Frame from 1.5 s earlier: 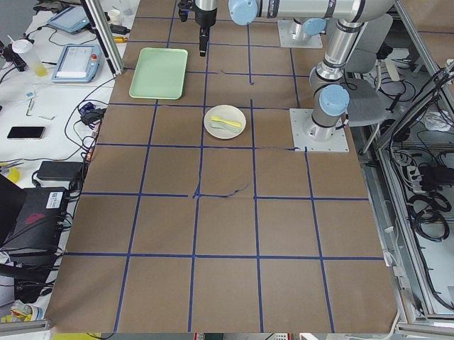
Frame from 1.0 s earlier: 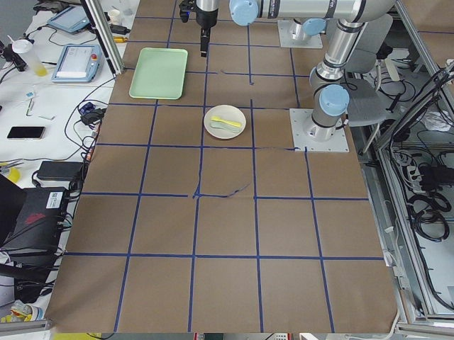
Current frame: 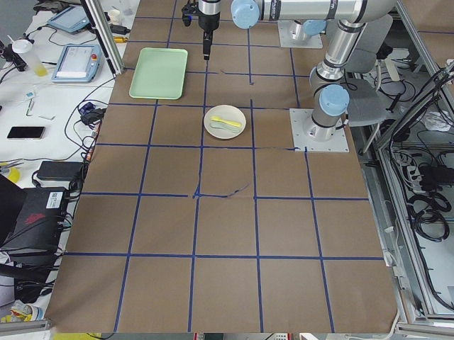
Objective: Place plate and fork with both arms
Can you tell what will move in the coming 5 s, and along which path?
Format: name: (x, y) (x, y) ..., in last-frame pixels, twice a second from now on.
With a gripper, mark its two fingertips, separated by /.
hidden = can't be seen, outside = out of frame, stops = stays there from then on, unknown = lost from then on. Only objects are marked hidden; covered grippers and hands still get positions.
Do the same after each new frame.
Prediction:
right gripper: (206, 60)/(206, 57) (207, 71)/(207, 68) (208, 83)/(208, 79) (211, 105)/(212, 100) (218, 137)/(218, 130) (219, 144)/(219, 138) (218, 142)/(218, 138) (208, 134)/(208, 130) (185, 117)/(185, 113) (163, 99)/(163, 96) (150, 89)/(150, 85)

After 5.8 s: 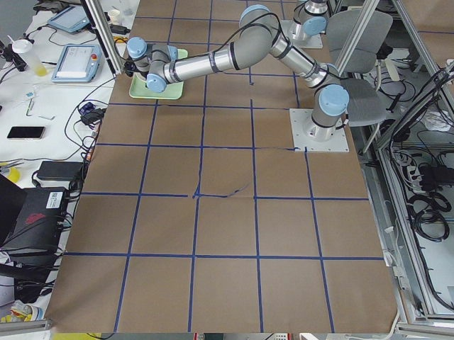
right gripper: (150, 89)/(151, 83) (157, 81)/(158, 76) (173, 72)/(174, 68) (190, 63)/(190, 59) (204, 55)/(204, 51) stops
left gripper: outside outside outside outside outside outside outside (162, 64)/(165, 58) (163, 70)/(166, 64) (163, 73)/(166, 68) (164, 73)/(166, 69)

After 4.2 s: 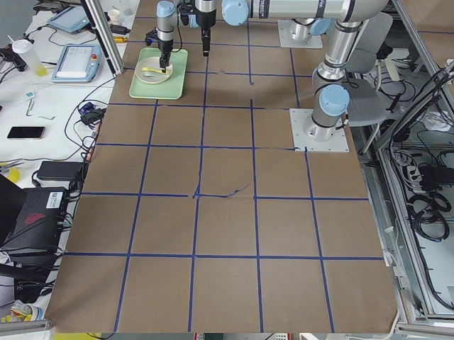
yellow plastic fork: (155, 70) (155, 69) (155, 68) (155, 69) (155, 70) (155, 69) (153, 65) (150, 53) (153, 54) (156, 54) (157, 55)
left gripper: (163, 73)/(166, 67) (163, 73)/(166, 68) (164, 74)/(166, 69) (163, 74)/(165, 69) (161, 73)/(163, 69) (161, 72)/(162, 69) (160, 68)/(161, 65) (159, 55)/(159, 52) (163, 48)/(164, 45) (167, 41)/(168, 37) (170, 37)/(170, 33)

